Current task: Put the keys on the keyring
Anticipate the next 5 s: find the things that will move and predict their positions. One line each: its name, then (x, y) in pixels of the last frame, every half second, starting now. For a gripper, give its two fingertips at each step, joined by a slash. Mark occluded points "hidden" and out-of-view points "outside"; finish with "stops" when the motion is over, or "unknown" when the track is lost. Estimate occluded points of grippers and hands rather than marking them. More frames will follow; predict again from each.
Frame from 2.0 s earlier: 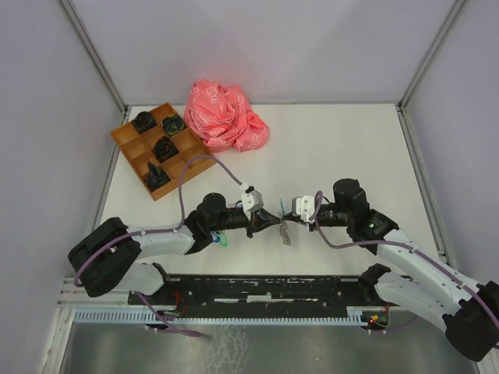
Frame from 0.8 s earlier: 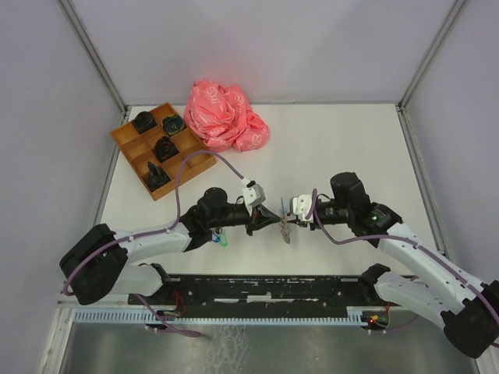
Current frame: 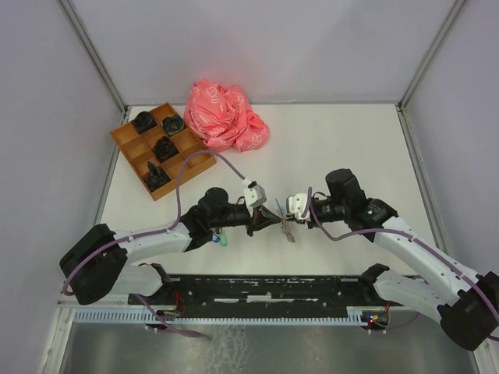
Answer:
robot's left gripper: (280, 220)/(280, 220) (280, 220)/(280, 220) (279, 217)/(279, 217) (280, 216)/(280, 216) (278, 216)/(278, 216) (279, 217)/(279, 217) (280, 216)/(280, 216) (278, 216)/(278, 216) (278, 215)/(278, 215) (271, 213)/(274, 219) (264, 212)/(272, 228)
robot's right gripper: (287, 219)/(286, 216) (287, 218)/(287, 218) (283, 213)/(283, 213) (283, 213)/(283, 213) (288, 220)/(288, 214) (285, 220)/(286, 212) (282, 220)/(283, 214) (286, 216)/(286, 216) (282, 213)/(282, 213) (283, 210)/(283, 210) (283, 208)/(283, 208)

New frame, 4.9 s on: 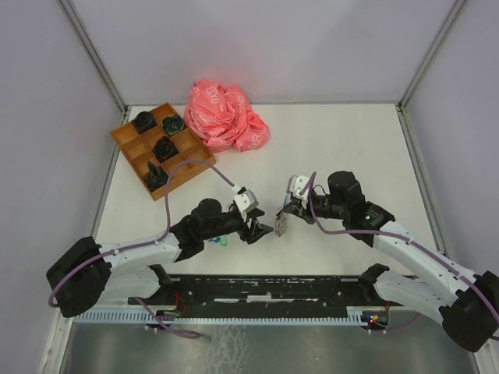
robot's left gripper: (265, 213)/(273, 228) (268, 212)/(278, 229) (274, 211)/(284, 224) (277, 214)/(280, 218) (275, 214)/(276, 216) (274, 213)/(276, 215) (275, 213)/(277, 215) (275, 214)/(277, 215) (273, 214)/(276, 216) (254, 207)/(262, 218) (269, 209)/(273, 218)
robot's right gripper: (283, 208)/(283, 208) (282, 207)/(282, 207) (282, 206)/(282, 206) (281, 207)/(281, 207) (282, 206)/(283, 202) (284, 222)/(285, 214) (280, 217)/(281, 210) (279, 215)/(279, 211) (282, 212)/(282, 212) (289, 214)/(289, 214) (291, 216)/(291, 216)

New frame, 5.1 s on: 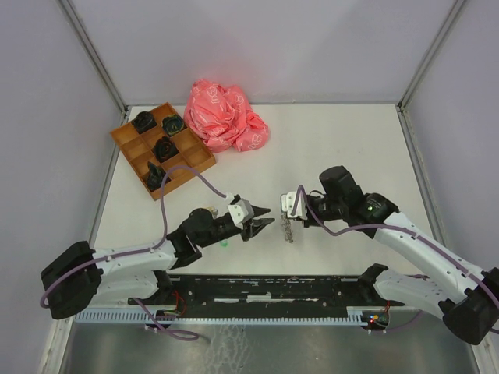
keyring bunch with light blue handle: (286, 221) (285, 223) (287, 224) (288, 223) (288, 223) (288, 223) (288, 223) (285, 224) (278, 229) stops
robot's left gripper: (271, 211)/(274, 218) (284, 214)/(284, 215) (284, 208)/(285, 209) (282, 215)/(282, 218) (287, 220)/(288, 223) (287, 221)/(288, 224) (289, 220)/(289, 220) (282, 221)/(282, 221) stops
robot's right gripper: (291, 216)/(291, 216) (290, 220)/(290, 220) (290, 222)/(290, 222) (291, 221)/(291, 221) (291, 220)/(291, 220) (291, 220)/(291, 220) (291, 220)/(291, 220) (292, 220)/(293, 214) (284, 220)/(285, 214) stops

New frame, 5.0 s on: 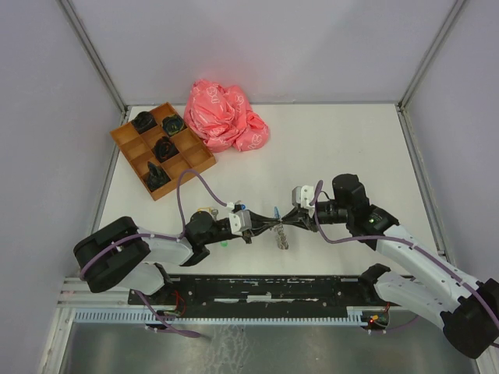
keyring bunch with light blue handle: (281, 228) (280, 229) (287, 224) stops
robot's left gripper: (280, 221)/(280, 221) (280, 221)/(280, 223) (260, 205)/(266, 214) (233, 211)/(248, 218) (217, 221)/(233, 222) (207, 224)/(221, 224) (214, 235)/(226, 235) (228, 234)/(233, 234) (225, 218)/(235, 217) (229, 209)/(235, 208) (231, 208)/(232, 208)
robot's right gripper: (282, 221)/(282, 219) (284, 222)/(284, 222) (292, 213)/(292, 213) (296, 209)/(296, 209) (289, 221)/(289, 221) (287, 226)/(287, 226) stops

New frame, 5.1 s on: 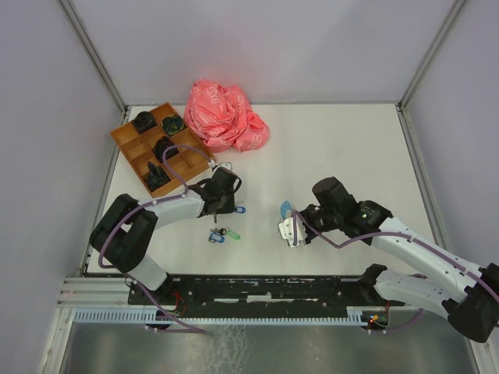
key with blue tag: (237, 209) hidden hidden (239, 210) (243, 206) (244, 206) (244, 206) (245, 206) (245, 206) (245, 204) (242, 196)
robot's left gripper: (231, 208)/(231, 208) (231, 207)/(231, 207) (225, 210)/(225, 210) (237, 207)/(237, 207) (243, 200)/(246, 202) (240, 197)/(245, 199) (240, 200)/(244, 202) (243, 197)/(245, 198) (243, 199)/(244, 199) (243, 199)/(243, 199) (247, 193)/(247, 193)

